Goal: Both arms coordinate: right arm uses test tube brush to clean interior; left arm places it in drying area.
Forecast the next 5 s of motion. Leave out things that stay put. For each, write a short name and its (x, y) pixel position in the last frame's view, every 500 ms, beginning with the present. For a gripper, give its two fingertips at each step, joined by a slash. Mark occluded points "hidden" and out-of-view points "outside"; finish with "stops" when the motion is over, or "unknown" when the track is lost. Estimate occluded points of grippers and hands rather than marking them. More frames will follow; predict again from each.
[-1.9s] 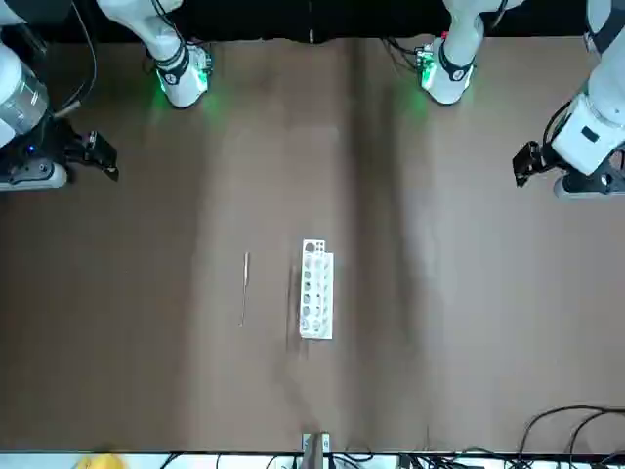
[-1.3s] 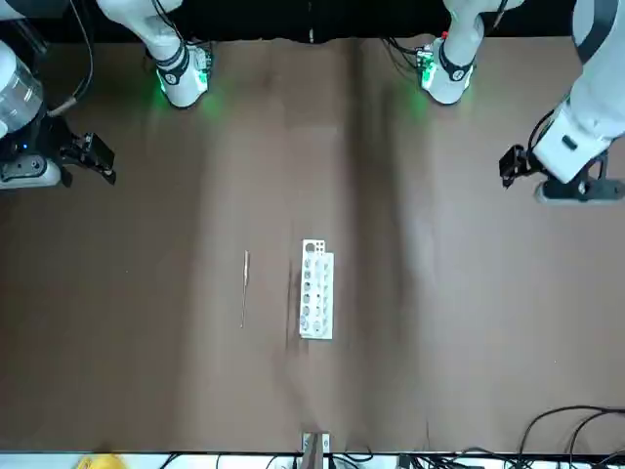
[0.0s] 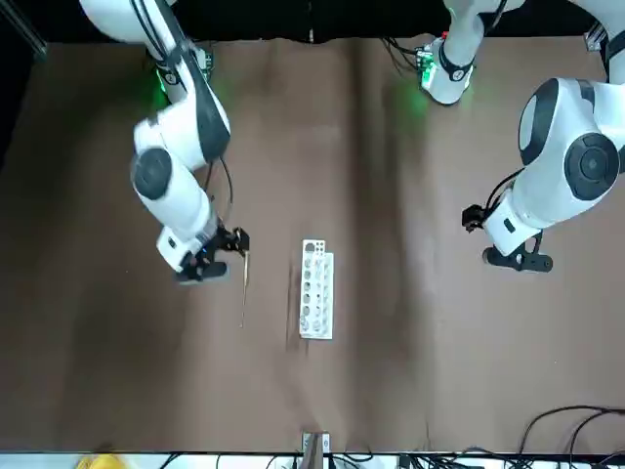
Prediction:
left gripper: (244, 256)/(206, 259) (254, 289)/(223, 291) (255, 298)/(228, 299) (255, 303)/(229, 304) (251, 305)/(236, 305) (247, 306)/(241, 306) (245, 301)/(240, 301) (242, 286)/(238, 285) (244, 279)/(241, 282) (256, 279)/(255, 283) (277, 283)/(276, 287)
right gripper: (469, 232)/(507, 246) (463, 232)/(501, 246) (460, 232)/(497, 246) (459, 232)/(496, 246) (458, 233)/(495, 248) (457, 234)/(494, 249) (455, 234)/(492, 249) (455, 235)/(492, 250) (453, 235)/(490, 250) (457, 235)/(494, 250) (464, 234)/(503, 249)

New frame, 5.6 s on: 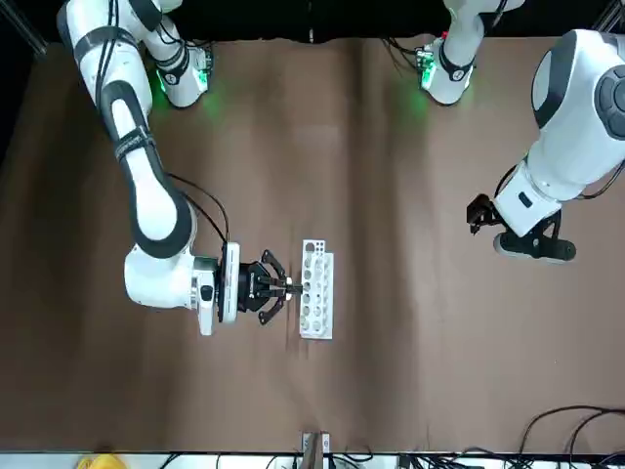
clear glass test tube: (300, 292) (306, 294) (304, 300) (304, 299) (302, 301) stops
left gripper: (302, 287)/(302, 291) (308, 289)/(308, 294) (306, 296)/(306, 300) (306, 294)/(306, 299) (304, 296)/(304, 301) stops
right gripper: (474, 234)/(513, 248) (476, 235)/(515, 249) (481, 243)/(521, 255) (480, 246)/(521, 257) (476, 244)/(517, 256) stops

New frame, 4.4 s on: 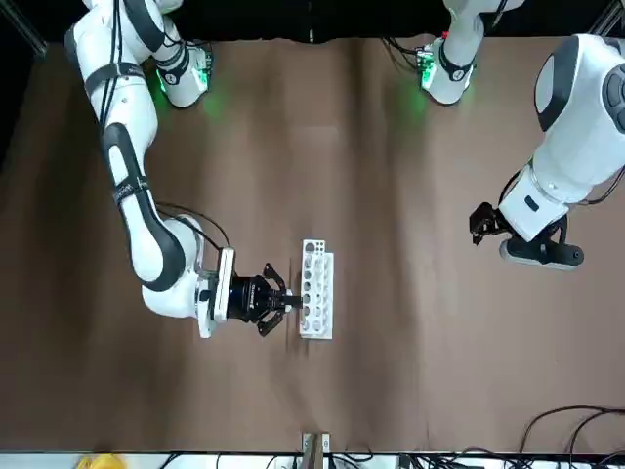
left gripper: (302, 300)/(302, 305) (303, 300)/(303, 305) (305, 300)/(305, 305) (304, 301)/(304, 306) (303, 303)/(303, 308) (303, 305)/(303, 310) (303, 307)/(303, 312) (303, 309)/(303, 314) (302, 311)/(302, 316) stops

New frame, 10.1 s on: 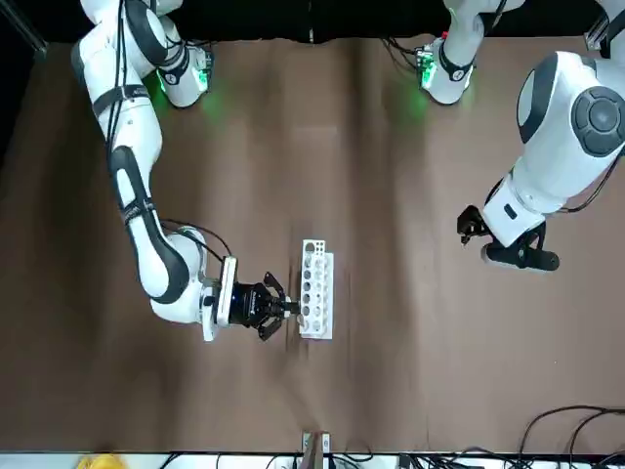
clear glass test tube: (298, 311) (298, 313) (299, 315) (294, 319) (295, 318) (301, 313) (300, 316) (299, 318) (296, 321) stops
left gripper: (300, 306)/(299, 311) (300, 309)/(299, 313) (301, 310)/(300, 315) (296, 315)/(295, 320) (297, 313)/(296, 318) (304, 309)/(303, 314) (303, 312)/(302, 317) (302, 314)/(301, 319) (299, 317)/(298, 322) stops
right gripper: (464, 244)/(501, 258) (463, 244)/(500, 259) (463, 244)/(500, 259) (465, 245)/(502, 260) (464, 246)/(500, 261) (465, 248)/(503, 262) (460, 250)/(496, 265) (459, 251)/(495, 266) stops

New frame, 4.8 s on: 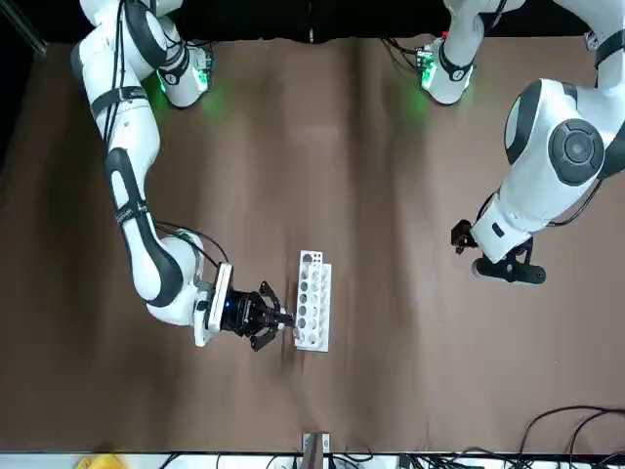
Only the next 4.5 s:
clear glass test tube: (291, 322) (294, 320) (279, 324) (264, 328) (247, 332) (228, 325) (224, 312) (225, 310) (229, 309) (233, 305)
left gripper: (294, 319)/(293, 323) (297, 317)/(296, 322) (282, 321)/(281, 326) (267, 327)/(266, 332) (250, 331)/(249, 336) (232, 327)/(232, 332) (228, 320)/(228, 325) (228, 328)/(225, 333) (230, 329)/(226, 333) (233, 324)/(228, 327)
right gripper: (458, 254)/(493, 269) (458, 254)/(493, 270) (440, 267)/(472, 289) (420, 282)/(449, 309) (396, 294)/(419, 329) (345, 295)/(357, 338) (321, 294)/(329, 338) (308, 304)/(318, 349) (295, 304)/(304, 348) (290, 307)/(297, 347)

